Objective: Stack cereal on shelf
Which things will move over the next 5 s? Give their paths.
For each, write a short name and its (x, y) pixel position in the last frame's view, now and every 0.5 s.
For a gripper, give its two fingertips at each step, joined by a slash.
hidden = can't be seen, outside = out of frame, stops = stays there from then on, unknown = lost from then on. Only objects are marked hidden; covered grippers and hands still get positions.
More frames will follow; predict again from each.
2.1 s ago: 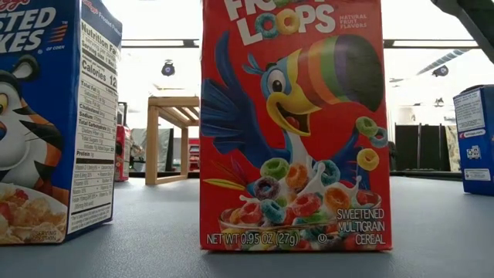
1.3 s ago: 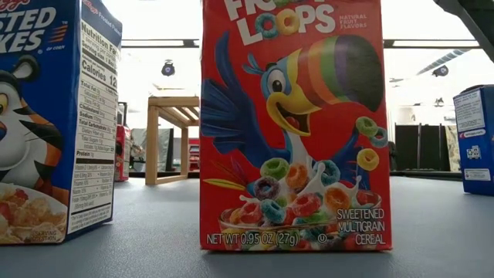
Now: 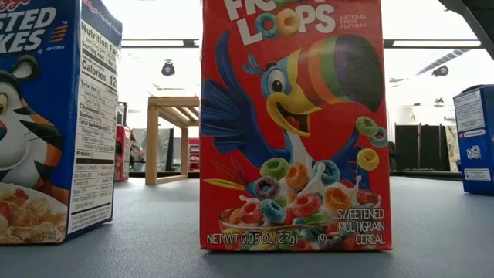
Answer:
robot's right gripper: (299, 66)/(324, 68) (303, 57)/(328, 59) (310, 34)/(336, 36) (327, 18)/(356, 22) (342, 8)/(370, 12) outside (362, 15)/(386, 24) (376, 27)/(396, 41) (375, 30)/(395, 43) (387, 12)/(400, 24) outside

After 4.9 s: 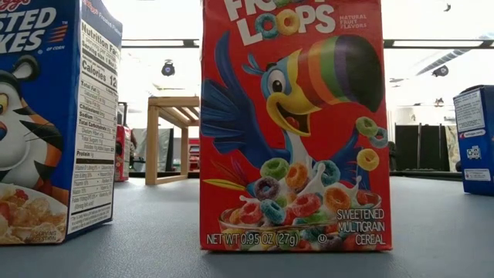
robot's left gripper: (140, 31)/(137, 15) (140, 31)/(137, 15) (140, 31)/(137, 15) (140, 31)/(137, 14) (140, 30)/(136, 9) outside outside outside outside (280, 17)/outside (281, 8)/outside
robot's right gripper: outside outside (322, 18)/(324, 27) outside/(320, 23) outside/(319, 12) outside/(318, 11) outside/(327, 5) outside/(349, 14) outside/(364, 18) outside/(366, 15) outside/(366, 15)

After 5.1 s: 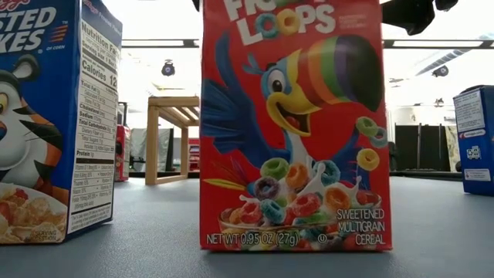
red Froot Loops cereal box: (294, 116) (294, 116) (301, 101) (315, 54) (316, 11) (301, 48) (304, 55) (305, 70) (303, 74) (298, 77) (298, 77)
robot's left gripper: outside (276, 26)/outside (270, 42)/(272, 5) outside outside (295, 27)/(297, 20) (298, 37)/(300, 33) (299, 51)/(301, 49) (299, 52)/(301, 50) (303, 47)/(305, 44) (299, 47)/(301, 43)
robot's right gripper: outside/(366, 16) outside/(366, 16) outside/(366, 17) outside/(372, 5) outside outside/(390, 4) outside/(390, 3) outside/(390, 7) stops

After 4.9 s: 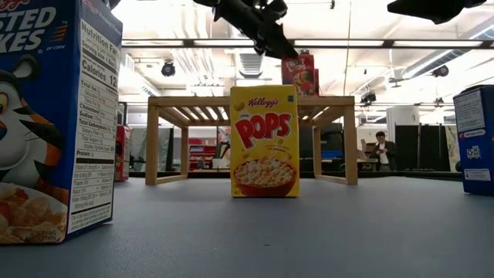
red Froot Loops cereal box: (298, 77) (298, 77) (298, 77) (298, 77) (298, 77) (300, 75) (303, 74) (306, 74) (310, 76) stops
robot's left gripper: (300, 46)/(302, 43) (290, 40)/(290, 34) (282, 41)/(282, 33) (271, 39)/(272, 33) (279, 53)/(280, 47) (300, 78)/(303, 70) (306, 73)/(308, 67) (312, 65)/(315, 59) (312, 71)/(316, 67) (311, 73)/(315, 68) (310, 76)/(316, 68)

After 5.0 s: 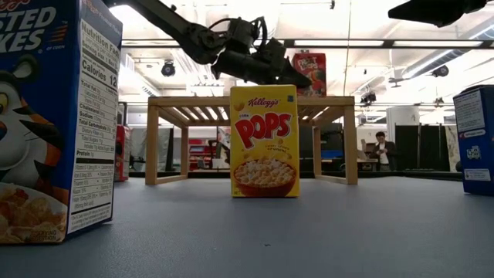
robot's left gripper: (310, 76)/(316, 68) (295, 73)/(300, 65) (227, 74)/(234, 71) (182, 84)/(187, 82) (147, 100)/(152, 100) (137, 107)/(136, 109) (138, 114)/(136, 116) (127, 101)/(126, 102) (166, 46)/(163, 34) (193, 1)/outside outside
robot's right gripper: outside/(391, 14) outside/(391, 14) outside/(391, 14) outside/(390, 9) (388, 1)/(385, 15) (386, 3)/(384, 16) (386, 3)/(384, 16) (386, 3)/(384, 16) outside/(384, 12) (387, 0)/(382, 20) (347, 29)/(345, 44)

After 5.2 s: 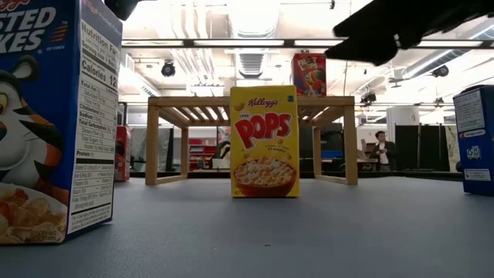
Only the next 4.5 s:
yellow Corn Pops cereal box: (264, 142) (264, 142) (264, 142) (265, 141) (267, 98) (269, 54) (271, 38) (272, 41) (272, 44) (269, 49)
robot's left gripper: outside outside outside (197, 2)/outside (206, 22)/(203, 8) (237, 11)/outside (271, 23)/outside (283, 21)/outside (282, 22)/(283, 8) (280, 26)/(281, 13)
robot's right gripper: (334, 40)/(328, 56) (298, 81)/(296, 95) (288, 103)/(286, 114) (288, 100)/(286, 107) (290, 56)/(288, 65) (303, 6)/(300, 17) (301, 11)/(299, 21) (302, 15)/(300, 25) (303, 19)/(301, 29) (321, 6)/(314, 26)

